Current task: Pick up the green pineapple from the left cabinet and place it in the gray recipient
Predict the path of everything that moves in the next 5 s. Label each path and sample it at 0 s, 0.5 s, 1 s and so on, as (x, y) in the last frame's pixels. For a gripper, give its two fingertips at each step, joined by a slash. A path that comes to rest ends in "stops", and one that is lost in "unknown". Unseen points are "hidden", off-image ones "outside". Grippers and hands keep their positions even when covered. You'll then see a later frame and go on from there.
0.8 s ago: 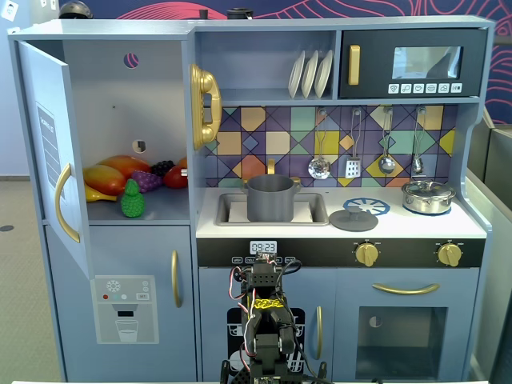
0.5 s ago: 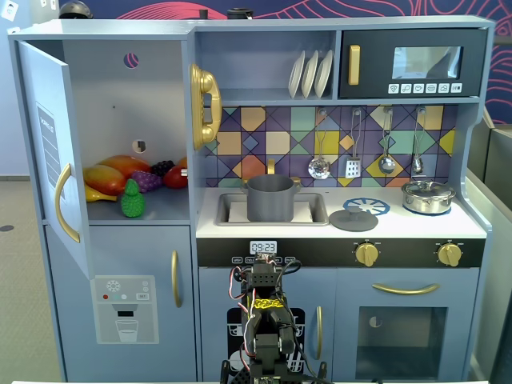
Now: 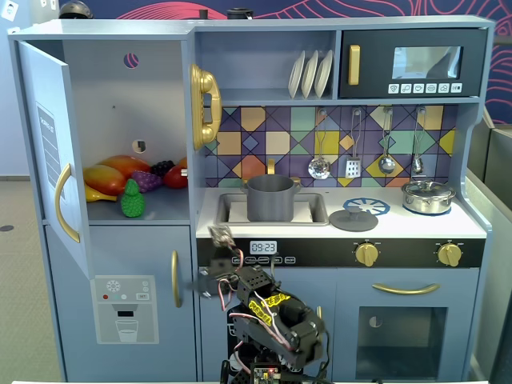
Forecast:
green toy pineapple: (133, 199) (133, 199) (133, 199) (132, 199) (126, 198) (190, 168) (247, 156) hidden hidden (273, 199) (273, 199)
black robot gripper: (186, 286)/(199, 274) (142, 227)/(170, 216) (130, 217)/(159, 205) (119, 208)/(148, 197) (109, 201)/(135, 197) (176, 170)/(203, 165) (236, 159)/(259, 156) (247, 159)/(275, 159) (253, 197)/(273, 197) (259, 255)/(267, 255) (260, 277)/(266, 277)

